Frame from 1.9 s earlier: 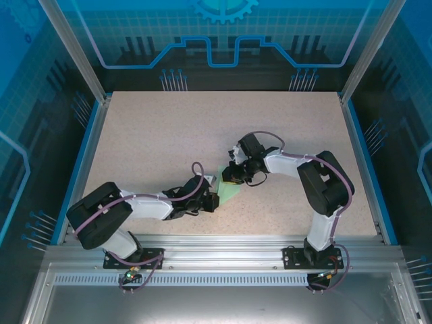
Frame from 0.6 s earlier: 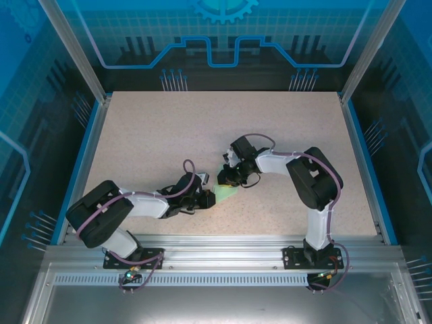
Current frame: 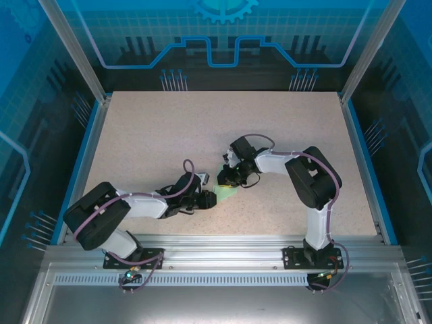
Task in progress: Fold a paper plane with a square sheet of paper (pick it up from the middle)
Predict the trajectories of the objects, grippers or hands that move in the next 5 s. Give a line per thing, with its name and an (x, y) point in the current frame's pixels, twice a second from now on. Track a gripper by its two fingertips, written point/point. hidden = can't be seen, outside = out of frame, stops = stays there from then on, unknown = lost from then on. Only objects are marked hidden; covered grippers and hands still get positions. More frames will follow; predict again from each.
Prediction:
robot's left gripper: (211, 200)/(216, 200) (212, 201)/(212, 201) (205, 199)/(210, 199) (209, 195)/(212, 194) (215, 201)/(217, 200) (212, 202)/(215, 202) (209, 205)/(211, 204) (201, 206)/(204, 206) (213, 196)/(217, 195) stops
robot's right gripper: (219, 185)/(221, 185) (218, 185)/(221, 185) (219, 185)/(221, 185) (219, 185)/(221, 185) (219, 185)/(221, 185) (219, 185)/(221, 186) (218, 185)/(221, 186) (218, 185)/(221, 186) (218, 185)/(221, 186) (218, 185)/(221, 186) (228, 176)/(230, 177)

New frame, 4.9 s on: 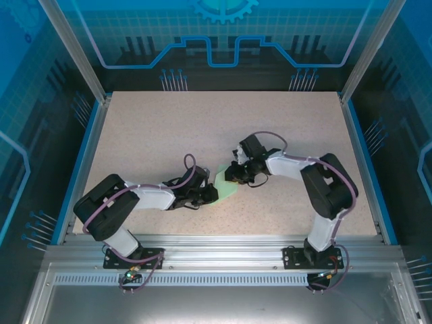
robot's left gripper: (214, 197)/(216, 197) (215, 197)/(216, 196) (215, 197)/(216, 196) (216, 196)/(217, 195) (216, 196)/(217, 195) (216, 196)/(217, 195) (213, 198)/(215, 198) (204, 206)/(206, 206) (212, 200)/(216, 199) (212, 205)/(216, 204) (202, 205)/(207, 204)
robot's right gripper: (225, 180)/(228, 181) (217, 185)/(220, 186) (223, 177)/(225, 178) (232, 163)/(234, 164) (237, 154)/(240, 156) (221, 179)/(223, 180) stops

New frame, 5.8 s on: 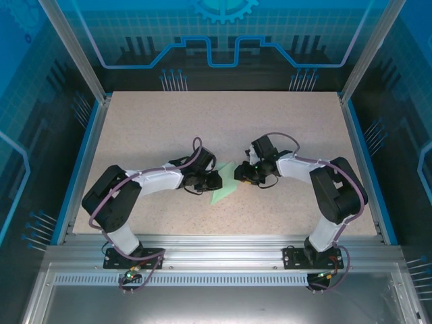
light green folded paper: (225, 180) (225, 180) (225, 180) (224, 180) (223, 180) (222, 179) (222, 178) (229, 183) (237, 190) (229, 194) (225, 195)
robot's left gripper: (217, 186)/(220, 186) (215, 189)/(217, 188) (214, 190)/(217, 189) (214, 189)/(216, 188) (213, 189)/(215, 188) (212, 189)/(214, 187) (213, 188)/(216, 186) (197, 175)/(203, 172) (174, 180)/(182, 176) (166, 185)/(175, 179) (182, 193)/(192, 188)
robot's right gripper: (235, 178)/(242, 180) (234, 182)/(241, 184) (229, 183)/(236, 185) (227, 182)/(233, 185) (225, 177)/(229, 179) (222, 173)/(226, 175) (222, 174)/(223, 174) (244, 158)/(245, 158) (241, 181)/(243, 180) (213, 196)/(226, 189) (238, 192)/(240, 192)

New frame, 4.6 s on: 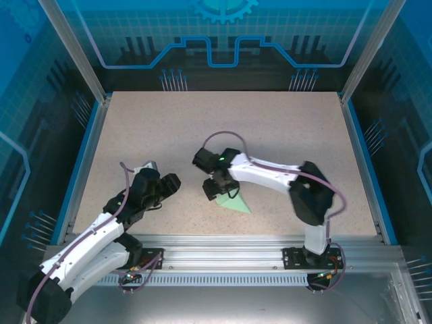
light green folded paper: (227, 195) (225, 195) (226, 195) (228, 194) (229, 193) (230, 193) (233, 192) stops
robot's left gripper: (167, 185)/(176, 179) (186, 197)/(196, 193) (198, 201)/(208, 198) (203, 201)/(215, 198) (213, 207)/(225, 202) (223, 204)/(230, 200) (229, 195)/(229, 195) (228, 193)/(228, 193) (228, 194)/(228, 194) stops
robot's right gripper: (213, 194)/(228, 187) (236, 194)/(237, 194) (233, 199)/(234, 199) (239, 196)/(240, 196) (239, 196)/(240, 196) (239, 196)/(240, 196) (240, 196)/(242, 196) (241, 194)/(244, 195) (243, 191)/(247, 192) (246, 189)/(250, 190) (247, 192)/(250, 192)

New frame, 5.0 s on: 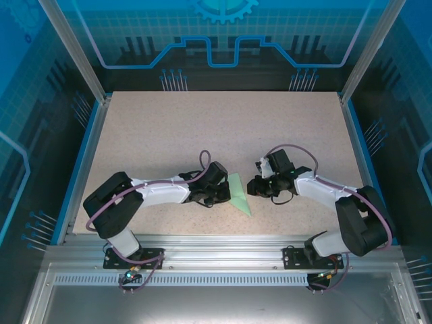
robot's right gripper: (247, 192)/(250, 192) (247, 195)/(250, 195) (241, 198)/(243, 199) (241, 200)/(242, 200) (240, 199)/(242, 199) (244, 195)/(249, 195) (240, 203)/(247, 201) (234, 209)/(242, 203) (234, 204)/(240, 198) stops

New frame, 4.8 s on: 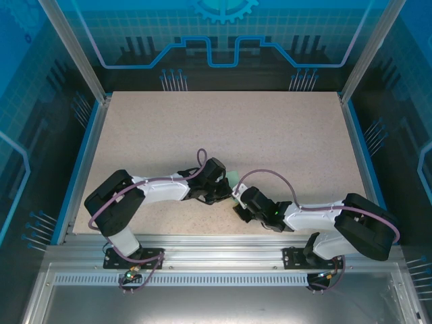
light green folded paper: (236, 190) (236, 190) (238, 187) (242, 185) (245, 184) (248, 184) (249, 184) hidden hidden (248, 184) (245, 185)
robot's left gripper: (229, 196)/(230, 196) (229, 196)/(230, 196) (226, 192)/(235, 188) (223, 191)/(233, 186) (233, 190)/(241, 186) (241, 186)/(250, 182) (240, 188)/(251, 182) (244, 183)/(251, 179) (240, 184)/(248, 180) (240, 184)/(247, 181) (225, 181)/(234, 176)
robot's right gripper: (237, 205)/(241, 200) (236, 202)/(238, 200) (240, 202)/(240, 202) (247, 196)/(247, 196) (250, 196)/(251, 197) (251, 197)/(253, 198) (253, 200)/(258, 200) (248, 201)/(260, 197) (246, 194)/(257, 188) (251, 191)/(254, 189) (242, 193)/(242, 193)

